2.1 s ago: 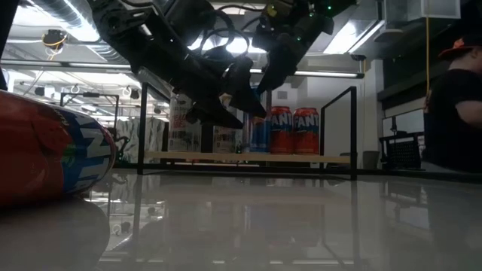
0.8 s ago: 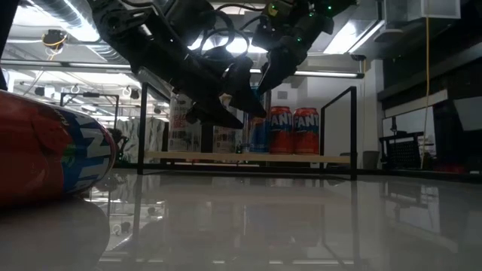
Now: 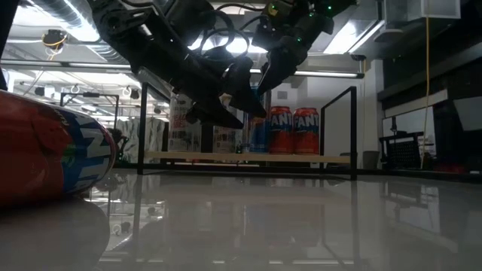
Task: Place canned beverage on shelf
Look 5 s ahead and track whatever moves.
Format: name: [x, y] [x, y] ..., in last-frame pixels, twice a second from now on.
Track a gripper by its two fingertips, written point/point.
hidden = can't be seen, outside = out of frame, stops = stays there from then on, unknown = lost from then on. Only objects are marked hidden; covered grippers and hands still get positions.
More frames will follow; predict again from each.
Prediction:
robot's left gripper: [243, 126]/[264, 116] [243, 126]/[264, 115] [243, 126]/[264, 115] [243, 126]/[264, 115] [244, 124]/[265, 113] [262, 93]/[281, 76] [270, 50]/[282, 27] [248, 39]/[260, 18] stops
robot's right gripper: [258, 93]/[254, 97] [259, 93]/[254, 99] [259, 94]/[254, 99] [264, 78]/[260, 85] [288, 43]/[279, 54] [330, 29]/[316, 47] [356, 17]/[339, 44] [410, 18]/[389, 50] outside/[441, 24] outside/[472, 12] outside

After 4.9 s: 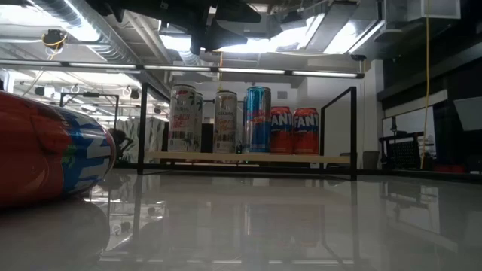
white Celsius can with orange print: hidden hidden hidden hidden hidden [480, 116] [404, 120] [362, 127] [351, 130] [349, 129] [346, 127]
robot's left gripper: [248, 41]/[260, 20] [247, 41]/[260, 20] [247, 41]/[260, 20] [247, 41]/[260, 20] [247, 41]/[260, 20] [247, 41]/[260, 20] [247, 41]/[260, 20] [250, 43]/[263, 22] [273, 69]/[289, 50] [276, 84]/[293, 66] [283, 65]/[298, 40]
robot's right gripper: outside outside outside outside outside outside [398, 88]/[418, 101] [353, 96]/[376, 108] [342, 93]/[365, 108] stops

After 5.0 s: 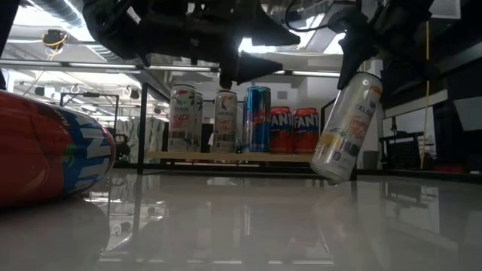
white Celsius can with orange print: [346, 127] [343, 122] [342, 121] [326, 110] [316, 101] [315, 100] [315, 101] [316, 101] [316, 99] [316, 97] [308, 71]
robot's left gripper: [283, 65]/[298, 40] [312, 86]/[334, 68] [321, 106]/[342, 88] [321, 105]/[342, 87] [321, 105]/[342, 87] [321, 102]/[343, 84] [324, 100]/[339, 87] [324, 100]/[339, 87] [324, 100]/[339, 87] [323, 98]/[338, 86] [320, 70]/[334, 54]
robot's right gripper: [340, 91]/[366, 107] [337, 85]/[365, 104] [337, 85]/[364, 104] [322, 73]/[349, 94] [318, 68]/[345, 91] [316, 67]/[343, 90] [317, 68]/[344, 90] [317, 68]/[344, 90] [315, 66]/[346, 92] [312, 59]/[347, 91] [318, 2]/[335, 40]

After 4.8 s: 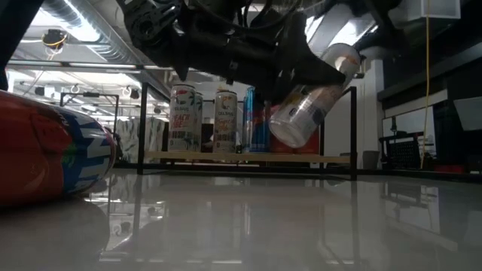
white Celsius can with orange print: [316, 96] [296, 35] [227, 8] [214, 42] [218, 82] [222, 92] [225, 89] [230, 79] [237, 59] stops
robot's left gripper: [323, 91]/[338, 78] [307, 33]/[319, 14] [241, 4]/outside [203, 42]/[211, 26] [222, 81]/[237, 74] [223, 88]/[238, 82] [225, 85]/[240, 79] [233, 69]/[246, 59] [243, 56]/[252, 42] stops
robot's right gripper: [314, 23]/[338, 59] outside/[323, 13] outside outside outside outside/[290, 6] [256, 18]/[268, 38] [255, 13]/[253, 37] outside/[249, 16] [240, 5]/[237, 30] outside/[247, 25]

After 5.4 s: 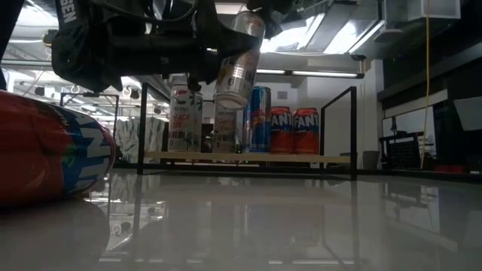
white Celsius can with orange print: [240, 59] [240, 63] [240, 64] [240, 66] [240, 66] [236, 65] [232, 69] [231, 73] [230, 80] [226, 83] [223, 85]
robot's left gripper: [246, 58]/[255, 43] [247, 63]/[256, 49] [248, 64]/[257, 50] [250, 63]/[258, 49] [248, 63]/[259, 46] [248, 66]/[260, 47] [245, 119]/[259, 102] [238, 127]/[253, 113] [226, 149]/[243, 139] stops
robot's right gripper: [248, 10]/[240, 38] [252, 18]/[242, 44] [254, 36]/[242, 54] [252, 40]/[244, 52] [251, 39]/[243, 52] [246, 37]/[238, 50] [238, 41]/[233, 52] [237, 47]/[232, 60] [242, 54]/[237, 65] [234, 59]/[232, 67] [230, 59]/[230, 66]

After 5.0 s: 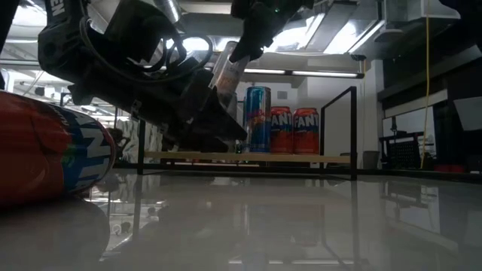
white Celsius can with orange print: [223, 85] [224, 102] [223, 111] [224, 113] [227, 115] [224, 115] stops
robot's left gripper: [227, 149]/[244, 138] [231, 147]/[247, 132] [235, 133]/[249, 114] [219, 83]/[229, 72] [205, 89]/[213, 85] [207, 90]/[214, 87] [207, 90]/[214, 86] [207, 90]/[214, 86] [207, 90]/[214, 86] [207, 90]/[214, 86] [205, 80]/[211, 76]
robot's right gripper: [230, 59]/[230, 66] [228, 80]/[228, 84] [227, 93]/[227, 96] [227, 93]/[227, 96] [226, 92]/[226, 96] [219, 88]/[220, 91] [221, 91]/[223, 92] [220, 91]/[224, 91] [216, 86]/[220, 86] [213, 52]/[215, 57] [213, 50]/[212, 57]

